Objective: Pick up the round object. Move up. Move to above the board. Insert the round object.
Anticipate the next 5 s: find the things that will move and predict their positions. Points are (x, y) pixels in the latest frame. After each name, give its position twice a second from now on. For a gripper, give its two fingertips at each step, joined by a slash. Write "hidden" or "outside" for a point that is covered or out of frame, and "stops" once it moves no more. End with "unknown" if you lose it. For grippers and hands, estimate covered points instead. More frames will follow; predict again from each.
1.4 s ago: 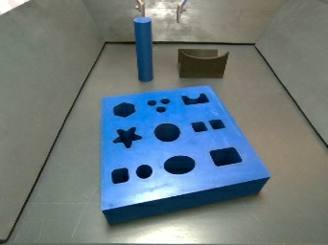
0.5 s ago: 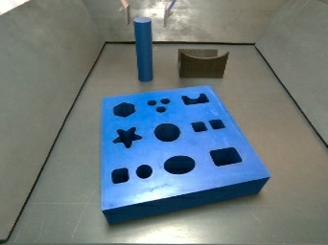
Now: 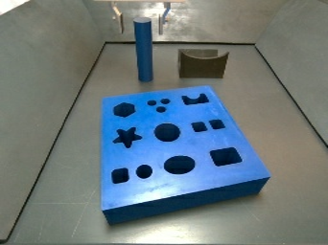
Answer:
blue cylinder: (144, 50) (142, 50) (141, 51) (139, 51) (137, 51) (135, 51) (133, 52) (132, 52) (131, 52) (130, 51) (127, 43)
gripper: (160, 33)/(126, 33) (142, 45)/(127, 45) (142, 46)/(127, 46) (140, 48)/(124, 47) (139, 48)/(124, 48) (139, 48)/(124, 48) (139, 48)/(124, 48) (139, 48)/(124, 48) (139, 48)/(124, 48) (139, 48)/(124, 48) (136, 39)/(120, 38)

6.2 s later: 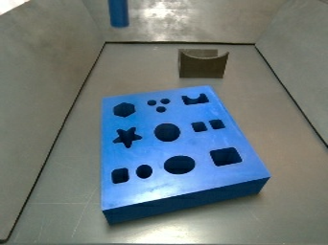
blue cylinder: (118, 0) (128, 0) (139, 0) (149, 0) (158, 2) (167, 8) (174, 30) (179, 55) (172, 82) (168, 91) (165, 94)
gripper: outside outside outside outside outside outside (207, 25)/(175, 25) (197, 50)/(168, 51) (191, 68)/(163, 69) (182, 87)/(155, 88) (178, 93)/(152, 91)

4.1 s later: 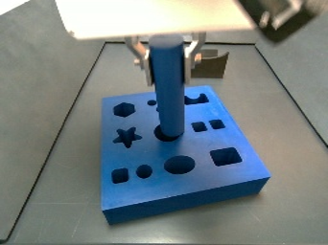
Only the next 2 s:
blue cylinder: (170, 87) (167, 91) (165, 95) (164, 99) (169, 102)
blue board with shaped holes: (176, 149) (175, 147) (173, 145) (172, 144) (175, 143)
gripper: (186, 79)/(158, 81) (181, 87)/(154, 88) (178, 95)/(152, 93) (179, 110)/(157, 105) (183, 110)/(162, 104)

